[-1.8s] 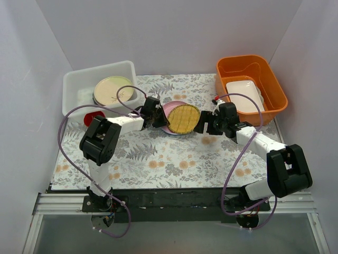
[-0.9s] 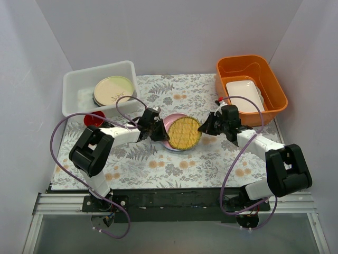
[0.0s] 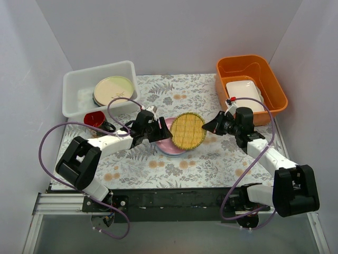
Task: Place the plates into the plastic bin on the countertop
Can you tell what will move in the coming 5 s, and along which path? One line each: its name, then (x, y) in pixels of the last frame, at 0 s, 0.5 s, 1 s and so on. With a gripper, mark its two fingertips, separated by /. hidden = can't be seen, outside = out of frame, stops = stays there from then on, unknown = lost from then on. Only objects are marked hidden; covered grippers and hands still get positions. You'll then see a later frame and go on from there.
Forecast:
yellow woven plate: (188, 131) (186, 131) (186, 129) (184, 131) (179, 122) (163, 100) (139, 85) (118, 85) (115, 89) stops
robot's left gripper: (163, 138)/(172, 136) (169, 136)/(177, 134) (173, 131)/(174, 130) (171, 132)/(172, 132) (166, 123)/(167, 123) (152, 104)/(153, 104) (127, 88)/(128, 88) (106, 91)/(107, 90) (105, 96)/(106, 94) (101, 99)/(109, 87) (96, 96)/(107, 83)
robot's right gripper: (203, 126)/(203, 126) (200, 125)/(200, 125) (201, 126)/(202, 126) (195, 128)/(204, 129) (196, 128)/(205, 129) (196, 129)/(205, 130) stops

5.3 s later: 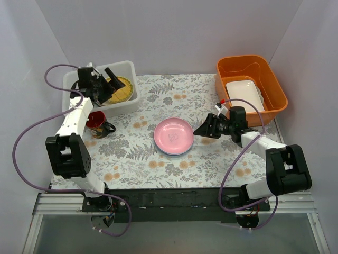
pink plate: (174, 136) (174, 136) (174, 136) (174, 135) (174, 135) (174, 136) (174, 137) (174, 139) (174, 141) stops
blue plate: (174, 138) (174, 138) (174, 138) (174, 138) (174, 138) (174, 139) (174, 140) (173, 142) (173, 143) stops
robot's left gripper: (112, 96)/(125, 85) (140, 121)/(154, 115) (152, 136)/(164, 132) (156, 139)/(157, 138) (154, 136)/(155, 136) (153, 137)/(158, 136) (150, 134)/(162, 132) (155, 124)/(165, 122) (159, 127)/(168, 126) (154, 121)/(164, 119) (155, 125)/(165, 124)
robot's right gripper: (193, 132)/(200, 134) (191, 133)/(198, 135) (189, 138)/(194, 139) (190, 138)/(195, 139) (190, 137)/(195, 137) (192, 134)/(193, 134) (191, 135)/(192, 135) (191, 138)/(191, 138) (190, 139)/(191, 139) (190, 140)/(190, 141) (189, 142)/(190, 142)

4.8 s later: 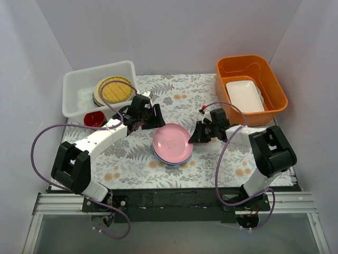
pink plate: (173, 143) (173, 143) (174, 143) (175, 143) (176, 139) (173, 129) (158, 115) (143, 92) (127, 88) (117, 88) (114, 88)
robot's left gripper: (155, 125)/(164, 124) (154, 128)/(164, 126) (157, 134)/(164, 133) (159, 138)/(160, 138) (159, 136)/(160, 136) (157, 124)/(158, 124) (139, 114)/(140, 113) (125, 93)/(126, 92) (108, 94)/(109, 93) (97, 94)/(98, 93) (92, 101)/(103, 89)
robot's right gripper: (189, 141)/(190, 141) (189, 142)/(190, 142) (189, 142)/(190, 142) (190, 141)/(191, 141) (184, 136)/(193, 136) (185, 134)/(195, 134) stops

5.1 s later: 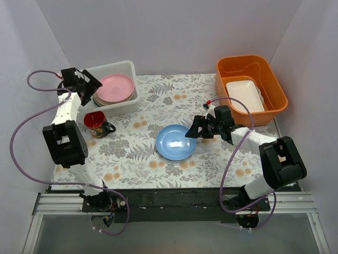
blue plate: (176, 142) (176, 142) (176, 142) (176, 142) (178, 142) (176, 132) (169, 114) (152, 92) (133, 77) (118, 78) (116, 85)
robot's left gripper: (90, 99)/(101, 85) (113, 94)/(126, 83) (144, 123)/(157, 117) (154, 140)/(162, 138) (161, 143)/(162, 143) (157, 135)/(159, 135) (151, 117)/(153, 116) (132, 92)/(133, 92) (118, 84)/(119, 84) (99, 86)/(100, 85) (100, 95)/(104, 90)

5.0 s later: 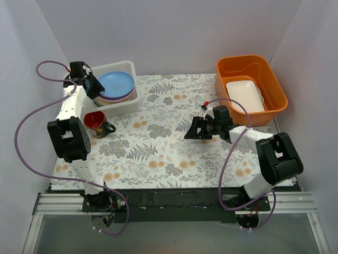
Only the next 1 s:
robot's left gripper: (100, 95)/(104, 90) (94, 97)/(107, 85) (114, 103)/(129, 94)

